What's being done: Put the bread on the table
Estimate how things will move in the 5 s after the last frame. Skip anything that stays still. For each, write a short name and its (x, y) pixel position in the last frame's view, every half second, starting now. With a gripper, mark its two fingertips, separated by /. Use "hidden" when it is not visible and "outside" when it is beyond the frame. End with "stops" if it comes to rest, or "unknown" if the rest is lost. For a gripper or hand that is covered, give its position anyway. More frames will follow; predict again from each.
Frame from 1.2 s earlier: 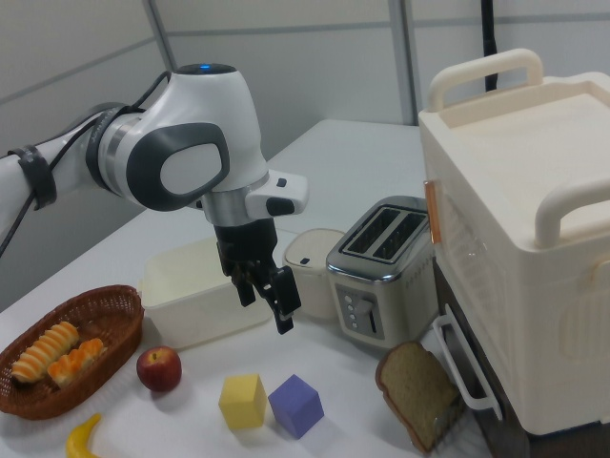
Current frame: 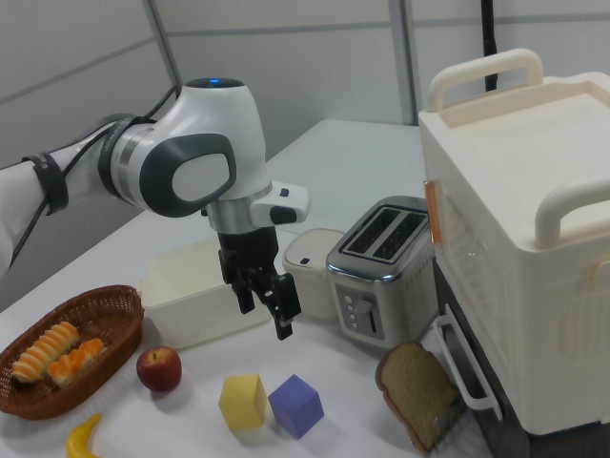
orange-topped braided bread roll: (76, 363) (76, 363) (76, 363) (76, 363) (76, 363) (76, 363) (76, 363) (76, 363) (76, 362) (80, 334) (83, 306)
gripper: (285, 336)/(251, 313) (285, 337)/(251, 314) (284, 337)/(250, 314) (282, 339)/(248, 316) (266, 333)/(231, 314) (169, 304)/(139, 294) (103, 326)/(79, 318) (95, 343)/(77, 332) (88, 361)/(74, 348) (88, 350)/(84, 345) (93, 301)/(90, 299)

